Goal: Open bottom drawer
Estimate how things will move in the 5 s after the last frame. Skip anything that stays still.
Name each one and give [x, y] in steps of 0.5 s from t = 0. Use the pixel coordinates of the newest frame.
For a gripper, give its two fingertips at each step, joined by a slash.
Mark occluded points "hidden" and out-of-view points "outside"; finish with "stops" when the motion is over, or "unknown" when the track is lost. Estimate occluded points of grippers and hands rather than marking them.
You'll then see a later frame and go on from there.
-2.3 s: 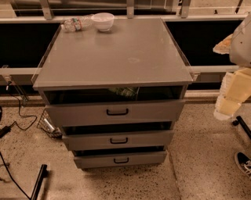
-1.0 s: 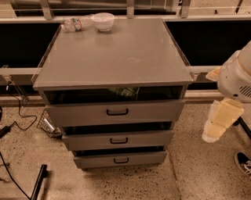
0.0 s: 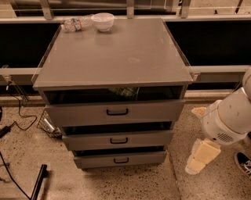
robot gripper: [192, 111]/[190, 171] [188, 126]/[185, 187] [181, 146]/[179, 195] [172, 167]/[172, 198] [168, 174]/[169, 198] [166, 174]/[166, 198] [162, 173]/[162, 198] [158, 173]/[157, 198] [156, 173]/[153, 198] [154, 173]/[151, 198] [153, 173]/[149, 198]

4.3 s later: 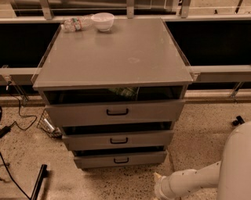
robot gripper: [155, 173]/[151, 198] [153, 173]/[150, 198] [149, 171]/[147, 198] [145, 169]/[145, 198] [143, 166]/[143, 198] [140, 163]/[141, 197] [138, 160]/[139, 195] [137, 157]/[137, 191] [136, 154]/[137, 187] [135, 152]/[136, 185] [134, 151]/[134, 183]

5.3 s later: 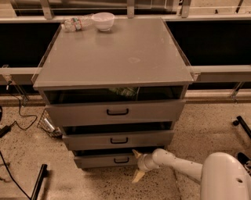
grey drawer with black handle: [120, 157] [120, 157] [120, 157] [120, 157] [120, 158] [120, 159] [120, 160] [120, 160] [120, 161] [120, 163] [120, 164]
robot gripper: [133, 150]/[133, 182] [132, 149]/[132, 181] [132, 148]/[133, 180] [133, 149]/[134, 181] [135, 150]/[135, 182] [136, 151]/[136, 183] [138, 152]/[138, 184] [139, 153]/[138, 185] [140, 154]/[140, 186] [142, 158]/[142, 191] [143, 162]/[144, 196]

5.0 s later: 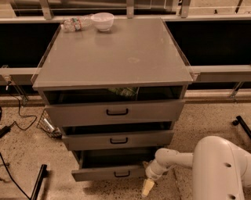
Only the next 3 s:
grey drawer with black handle: [120, 164] [120, 167] [121, 169] [121, 171] [121, 174] [121, 175] [122, 176]
robot gripper: [143, 162]/[144, 196] [144, 167]/[146, 198] [146, 171]/[148, 198] [147, 176]/[151, 198] [148, 181]/[153, 198] [149, 183]/[155, 198] [150, 186]/[156, 198]

